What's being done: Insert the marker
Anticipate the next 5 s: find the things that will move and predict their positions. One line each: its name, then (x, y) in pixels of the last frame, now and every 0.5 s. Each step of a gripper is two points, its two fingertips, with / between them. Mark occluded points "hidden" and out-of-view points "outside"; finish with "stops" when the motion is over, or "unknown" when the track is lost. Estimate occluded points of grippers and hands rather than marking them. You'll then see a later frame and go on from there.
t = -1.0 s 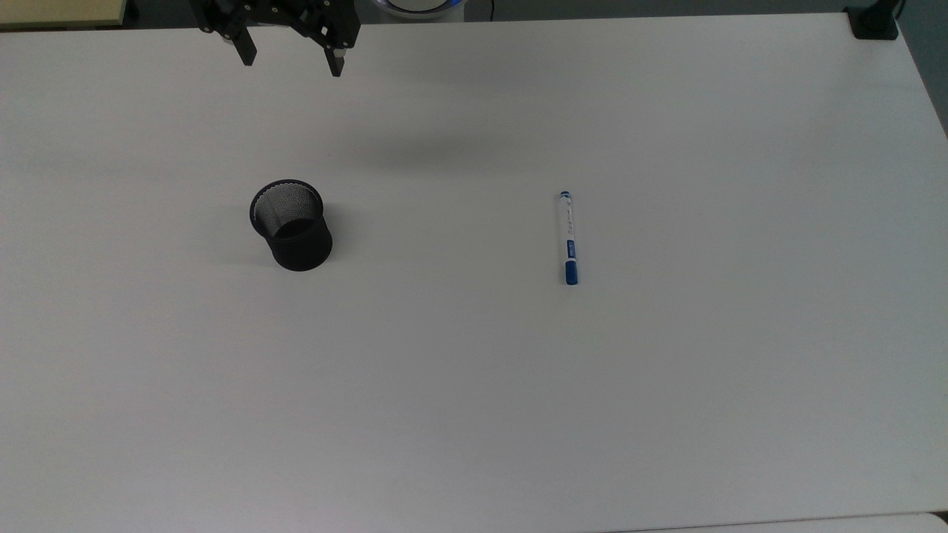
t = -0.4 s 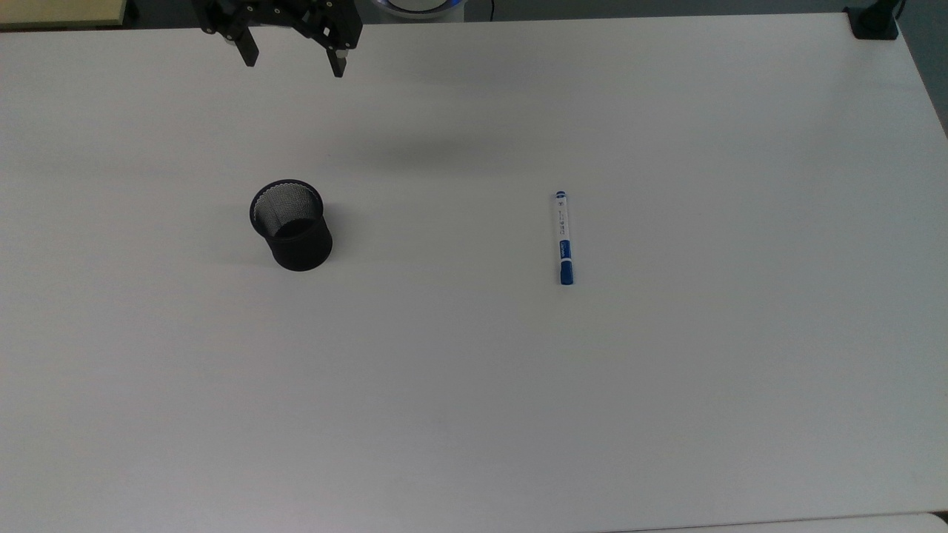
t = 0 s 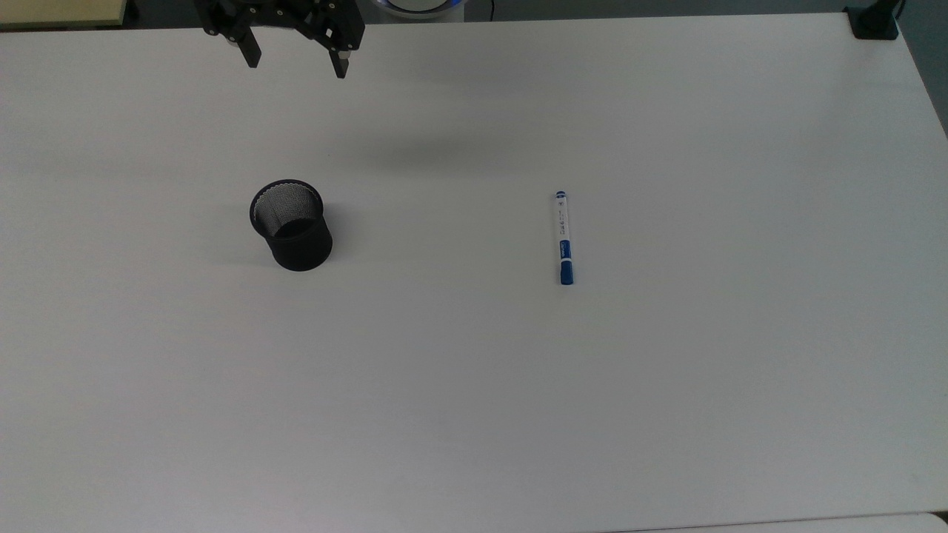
blue and white marker: (564, 238) (564, 238) (564, 238) (564, 238) (564, 238) (560, 238) (562, 232) (485, 200) (333, 163) (263, 176) (272, 209)
gripper: (260, 61)/(343, 74) (325, 94)/(407, 101) (443, 154)/(517, 154) (517, 224)/(577, 224) (533, 253)/(575, 254) (549, 260)/(564, 261) (555, 262)/(567, 263) (502, 236)/(516, 238) (307, 175)/(322, 177) (228, 203)/(242, 206) (243, 232)/(256, 235)

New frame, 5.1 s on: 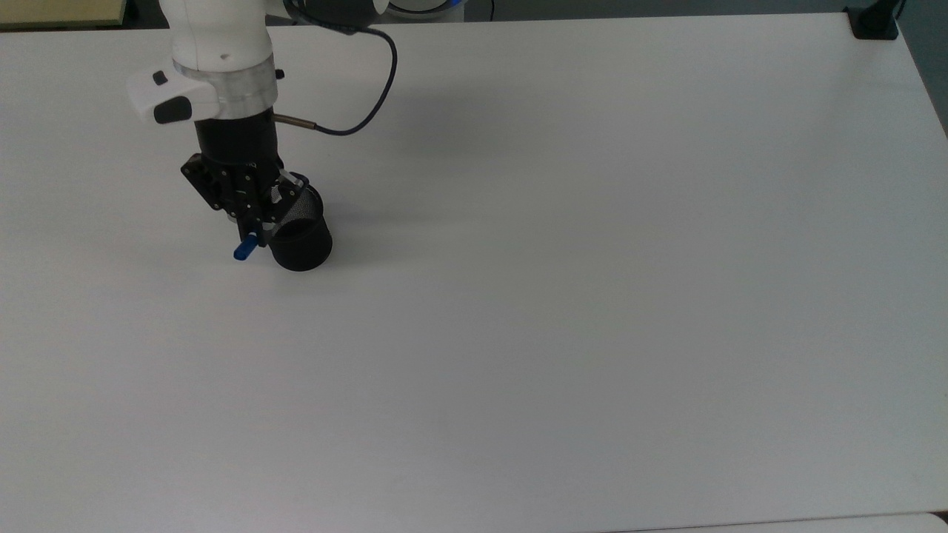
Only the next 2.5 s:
gripper: (245, 237)/(259, 240) (259, 248)/(272, 251) (254, 247)/(267, 250) (250, 245)/(272, 250) (223, 220)/(293, 237) (235, 143)/(312, 159)

